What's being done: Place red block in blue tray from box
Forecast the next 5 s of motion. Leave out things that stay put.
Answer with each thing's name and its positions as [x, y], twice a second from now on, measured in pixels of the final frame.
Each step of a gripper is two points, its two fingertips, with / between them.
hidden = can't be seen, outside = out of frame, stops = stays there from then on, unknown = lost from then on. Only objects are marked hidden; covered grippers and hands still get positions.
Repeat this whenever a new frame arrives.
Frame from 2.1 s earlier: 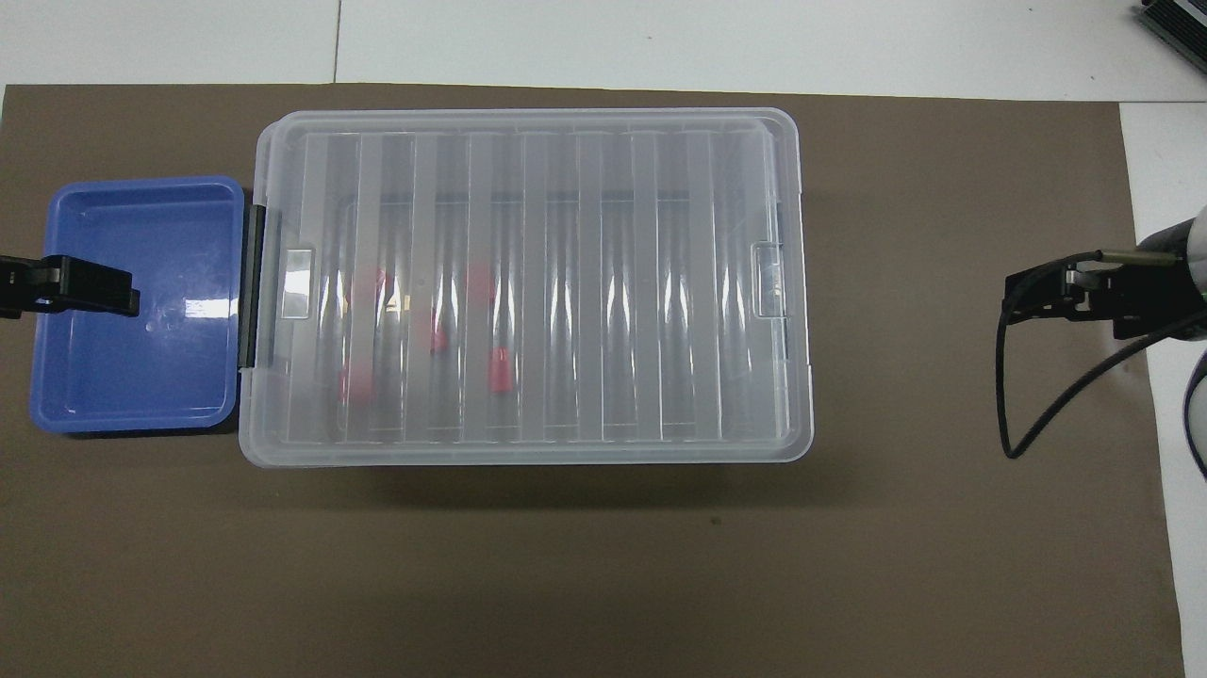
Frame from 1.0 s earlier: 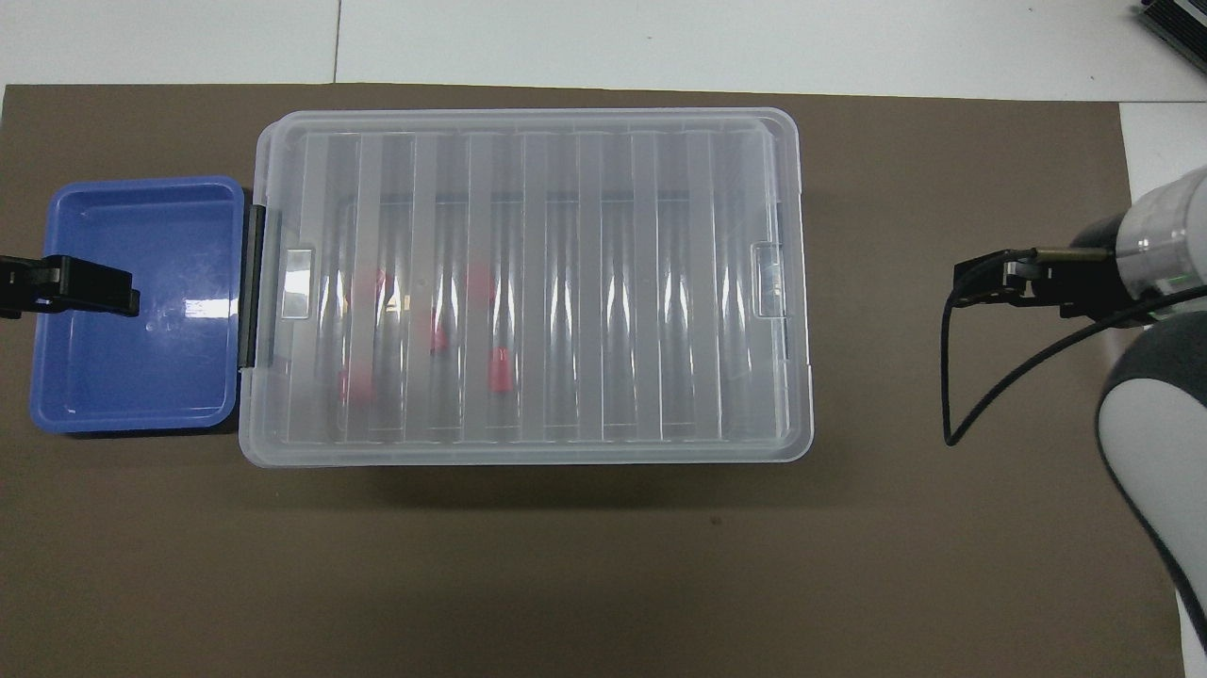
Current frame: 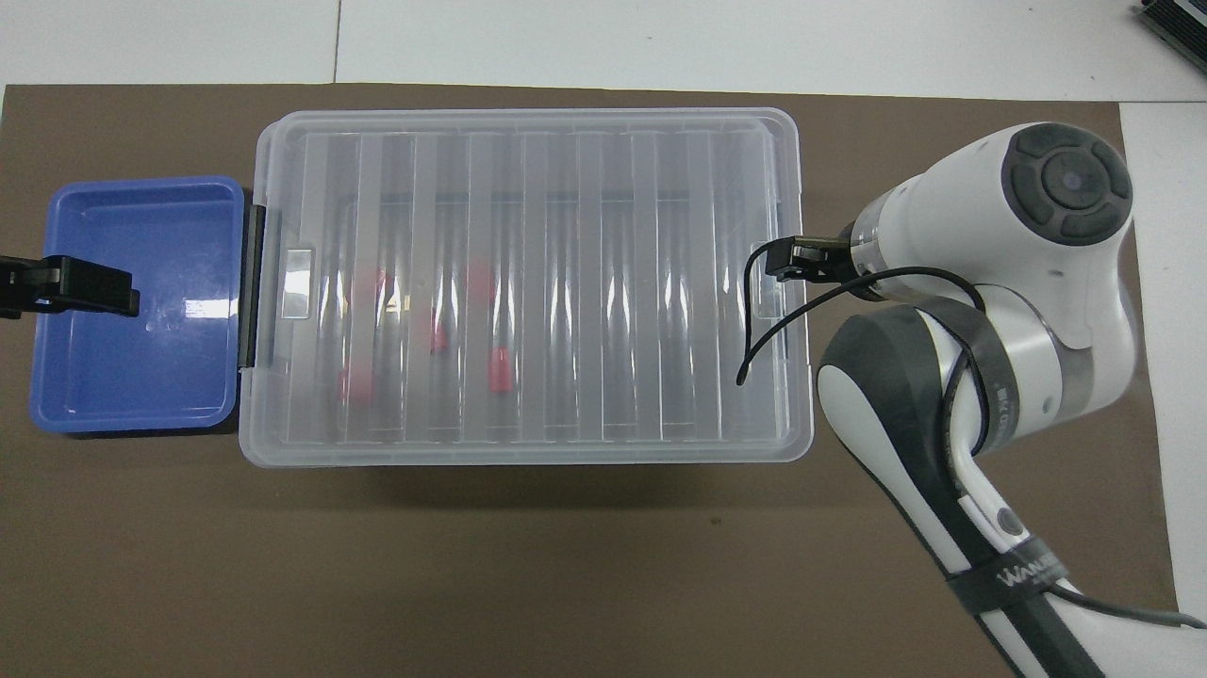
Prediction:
clear ribbed plastic lid: [530, 284] [531, 284] [572, 283] [624, 283] [669, 283] [703, 284] [724, 284] stops
robot's left gripper: [126, 301]/[14, 304] [126, 301]/[14, 304] [126, 301]/[14, 304] [126, 301]/[14, 304] [126, 301]/[14, 304] [126, 301]/[14, 304] [127, 304]/[15, 307] [220, 273]/[113, 292] [349, 258]/[266, 280] [423, 267]/[353, 294] [437, 286]/[373, 314]
robot's right gripper: [864, 283]/[785, 272] [862, 298]/[786, 288] [901, 286]/[824, 283] [954, 277]/[879, 287] [990, 272]/[918, 291] [1021, 267]/[950, 295] [1038, 266]/[969, 297] [1015, 267]/[937, 283] [1022, 296]/[932, 295] [1088, 282]/[986, 277] [1093, 302]/[989, 296]

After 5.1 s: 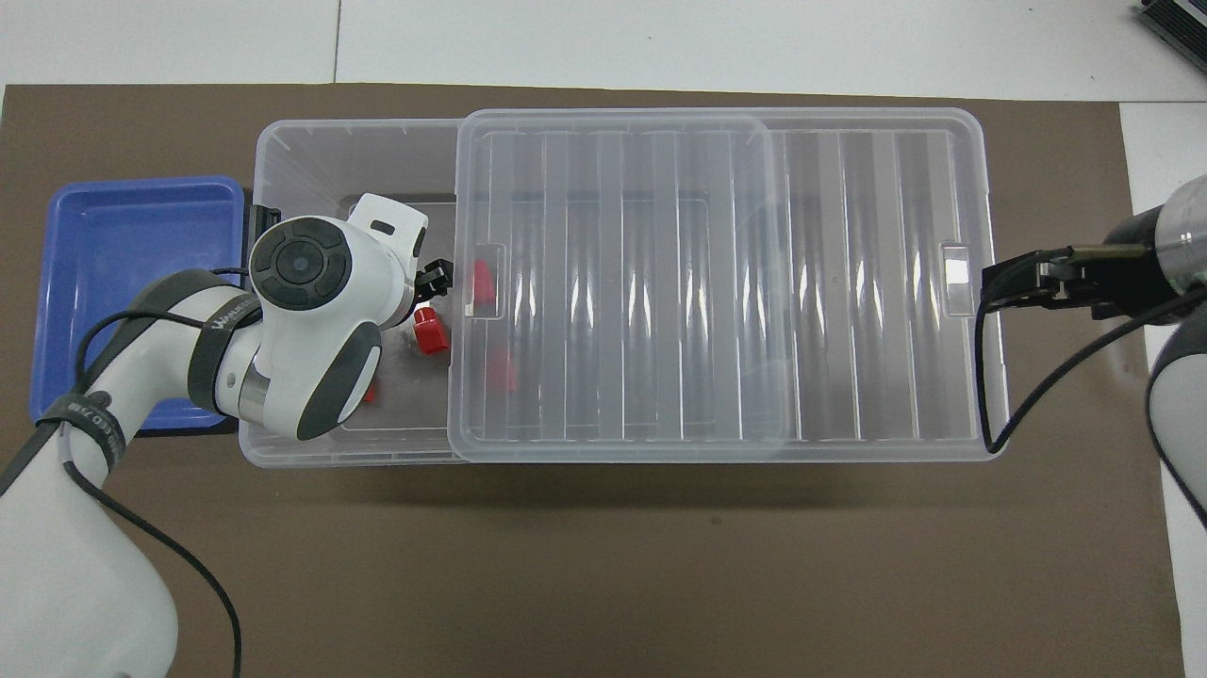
red block: [430, 331] [430, 331] [430, 331] [428, 334] [382, 321] [273, 312] [107, 302] [3, 296] [48, 306] [118, 315] [141, 320]
robot's left gripper: [437, 285]/[374, 313] [442, 294]/[381, 322] [459, 315]/[398, 340] [440, 326]/[414, 333] [399, 315]/[373, 321] [327, 308]/[296, 312] [84, 311]/[45, 309] outside [60, 313]/[29, 310] [146, 317]/[121, 316] [158, 320]/[123, 319]
robot's right gripper: [1093, 307]/[989, 301] [1101, 318]/[998, 311] [1113, 325]/[1009, 317] [1114, 325]/[1010, 316] [1115, 325]/[1011, 316] [1115, 325]/[1011, 316] [1115, 325]/[1011, 316] [1113, 324]/[1009, 316] [1067, 287]/[1033, 284] [1035, 271]/[1034, 271] [1009, 263]/[1008, 263]

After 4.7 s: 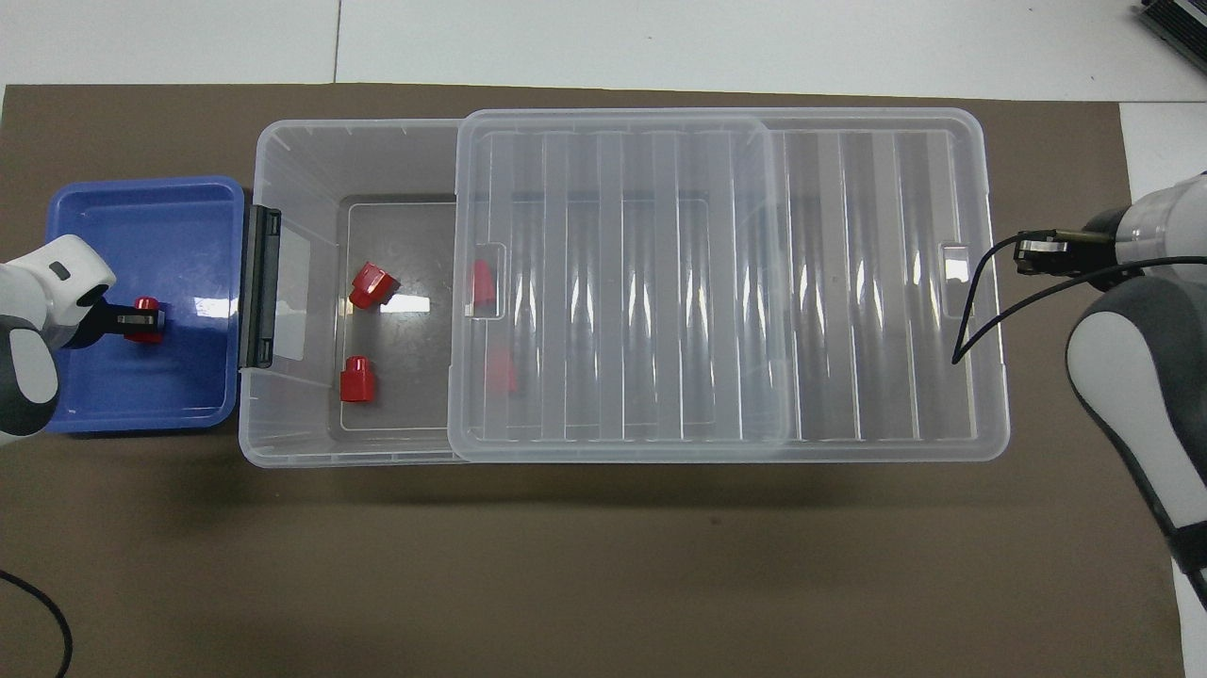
clear ribbed plastic lid: [724, 284] [712, 284] [667, 284] [585, 284] [549, 284] [534, 284] [526, 284] stops
robot's left gripper: [156, 321]/[131, 320] [167, 322]/[108, 320] [44, 333]/outside [31, 314]/outside [103, 320]/outside [130, 337]/[19, 353] [100, 342]/outside [158, 353]/[41, 359] [137, 346]/[22, 356] [124, 345]/[9, 357] [130, 317]/[17, 328]
robot's right gripper: [1023, 263]/[1022, 263] [999, 263]/[998, 263] [938, 263]/[937, 263] [855, 276]/[854, 277] [824, 285]/[824, 285] [812, 288]/[811, 289] [801, 292]/[801, 292] [818, 281]/[818, 281] [929, 294]/[909, 294] [1064, 299]/[973, 292] [1149, 304]/[1039, 292]

